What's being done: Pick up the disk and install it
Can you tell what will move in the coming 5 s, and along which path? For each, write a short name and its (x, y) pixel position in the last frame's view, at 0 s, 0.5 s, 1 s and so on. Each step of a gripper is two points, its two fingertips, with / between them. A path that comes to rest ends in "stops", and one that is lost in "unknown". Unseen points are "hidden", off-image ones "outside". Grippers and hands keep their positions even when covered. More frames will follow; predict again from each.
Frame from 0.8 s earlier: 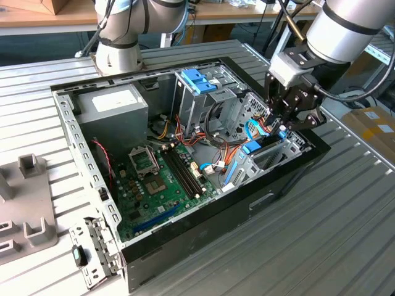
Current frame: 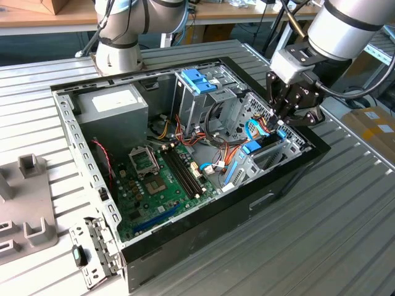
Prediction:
gripper: (275, 127)/(275, 127) (276, 127)/(276, 127) (275, 129)/(275, 129) (273, 131)/(273, 131) (272, 132)/(272, 132) (271, 134)/(271, 134) (271, 134)/(271, 135) (270, 135)/(271, 135) (271, 133)/(271, 133) (274, 129)/(274, 129) (280, 127)/(280, 127)

